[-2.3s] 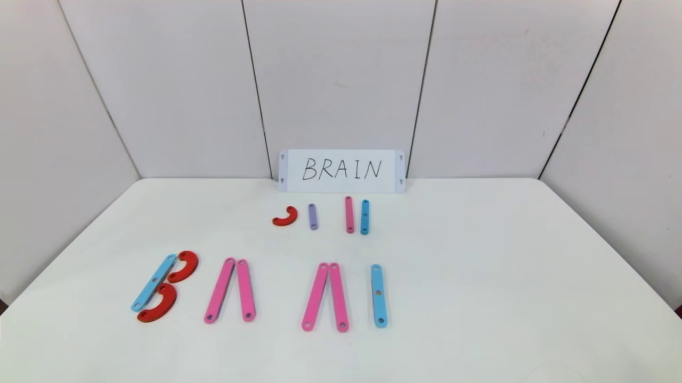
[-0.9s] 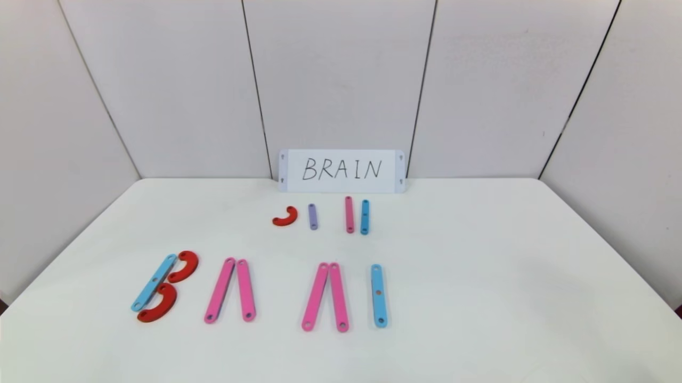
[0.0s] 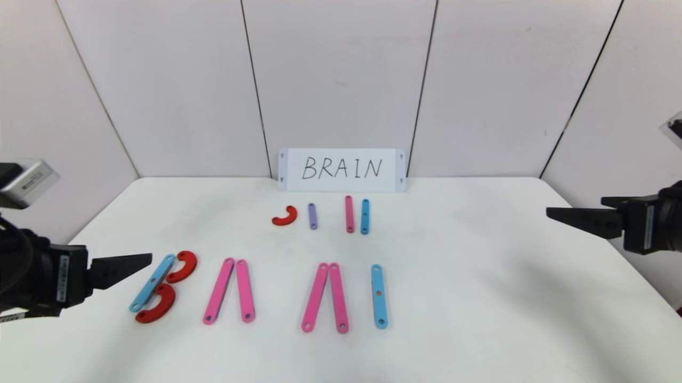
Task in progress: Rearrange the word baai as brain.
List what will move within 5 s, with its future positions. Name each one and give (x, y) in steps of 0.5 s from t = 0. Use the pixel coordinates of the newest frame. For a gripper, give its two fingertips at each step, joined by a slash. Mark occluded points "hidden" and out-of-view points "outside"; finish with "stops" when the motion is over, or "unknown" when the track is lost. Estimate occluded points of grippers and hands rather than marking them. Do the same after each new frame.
long pink bar: (220, 290) (220, 290) (220, 290) (220, 290) (220, 290) (220, 290) (213, 291) (210, 290) (209, 265) (207, 228) (214, 215)
robot's left gripper: (84, 251)/(145, 258) (129, 247)/(182, 254) (151, 264)/(200, 278) (171, 277)/(218, 290) (179, 281)/(225, 292) (184, 282)/(230, 291) (199, 285)/(223, 290) (210, 287)/(217, 289) (209, 267)/(216, 268) (204, 221)/(211, 222) (213, 213)/(218, 214)
robot's right gripper: (556, 209)/(607, 203) (499, 220)/(543, 210) (492, 226)/(535, 216) (492, 229)/(535, 220) (492, 230)/(535, 221) (493, 231)/(535, 222) (493, 232)/(536, 222) (493, 232)/(535, 223) stops

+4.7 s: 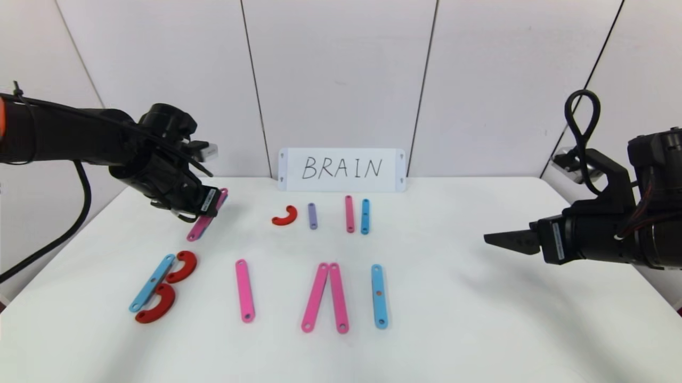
long pink bar: (208, 215) (219, 215) (226, 218) (227, 220) (224, 221) (218, 221) (218, 221) (218, 221) (218, 221) (218, 221) hidden
robot's left gripper: (206, 213)/(212, 214) (220, 211)/(225, 213) (225, 216)/(230, 218) (227, 218)/(232, 220) (224, 217)/(234, 220) (214, 213)/(245, 223) (212, 210)/(246, 219) (200, 204)/(240, 209) (200, 224)/(248, 226) (207, 257)/(260, 249) (217, 273)/(268, 263)
robot's right gripper: (493, 236)/(535, 226) (492, 239)/(535, 229) (492, 241)/(535, 231) (491, 243)/(534, 233) (490, 245)/(532, 234) (490, 245)/(532, 234) (490, 246)/(532, 235) (495, 230)/(532, 222) (502, 225)/(535, 219) stops

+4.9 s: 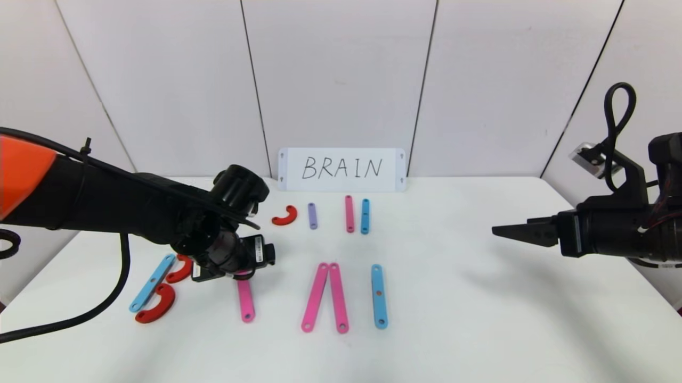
long pink bar: (245, 290) (245, 290) (245, 289) (245, 279) (245, 270) (273, 248) (310, 221) (350, 203) (375, 211) (383, 222) (387, 226)
robot's left gripper: (217, 271)/(269, 261) (215, 279)/(266, 270) (220, 284)/(263, 275) (238, 282)/(246, 281) (238, 270)/(246, 268) (259, 220)/(267, 220) (303, 198)/(309, 199) (351, 193)/(356, 194) (377, 202)/(382, 203) (384, 217)/(390, 219) (387, 220)/(393, 222)

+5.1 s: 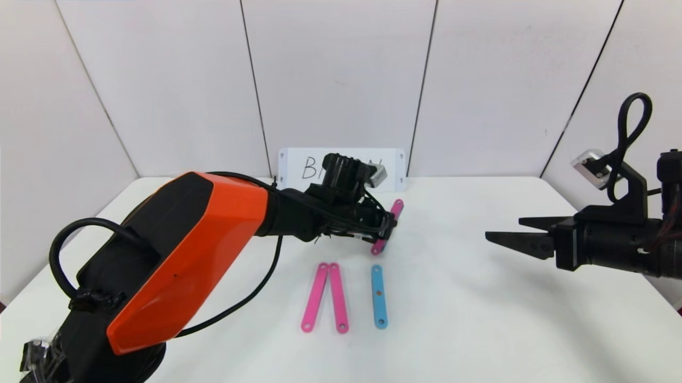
robot's left gripper: (387, 220)/(393, 222) (379, 225)/(384, 227) (380, 228)/(386, 231) (381, 231)/(386, 233) (376, 228)/(391, 235) (368, 221)/(403, 237) (365, 207)/(402, 220) (312, 176)/(348, 183) (257, 177)/(291, 180) (208, 192)/(245, 200) (190, 206)/(227, 212)

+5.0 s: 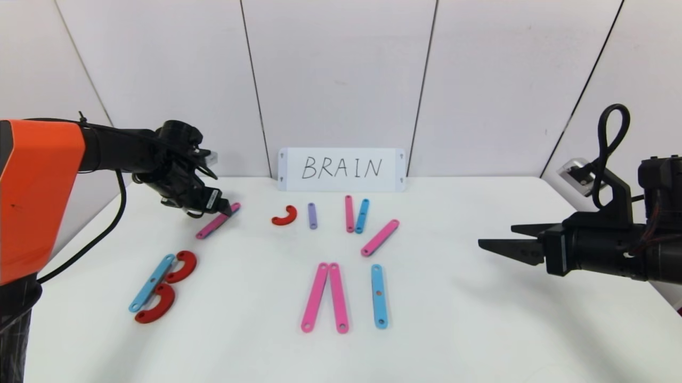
long pink bar: (218, 221) (218, 221) (218, 221) (217, 220) (213, 217) (210, 230) (212, 251) (217, 271) (220, 283) (223, 293) (223, 294)
robot's left gripper: (190, 206)/(227, 212) (190, 217)/(227, 224) (198, 220)/(227, 225) (213, 222)/(218, 223) (211, 219)/(217, 220) (206, 225)/(213, 226) (206, 254)/(213, 255) (211, 273)/(218, 273) (216, 284)/(223, 284) (216, 292)/(226, 293) (203, 289)/(245, 291)

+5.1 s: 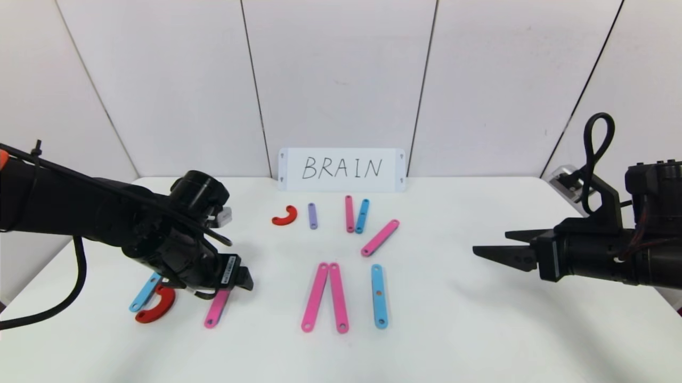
robot's left gripper: (202, 285)/(247, 287) (207, 246)/(254, 251) (227, 215)/(268, 226) (250, 206)/(286, 216) (261, 208)/(295, 218) (265, 209)/(299, 221) (277, 214)/(295, 221) (284, 219)/(289, 221) (283, 219)/(288, 221) (280, 217)/(285, 219) (280, 212)/(285, 214)

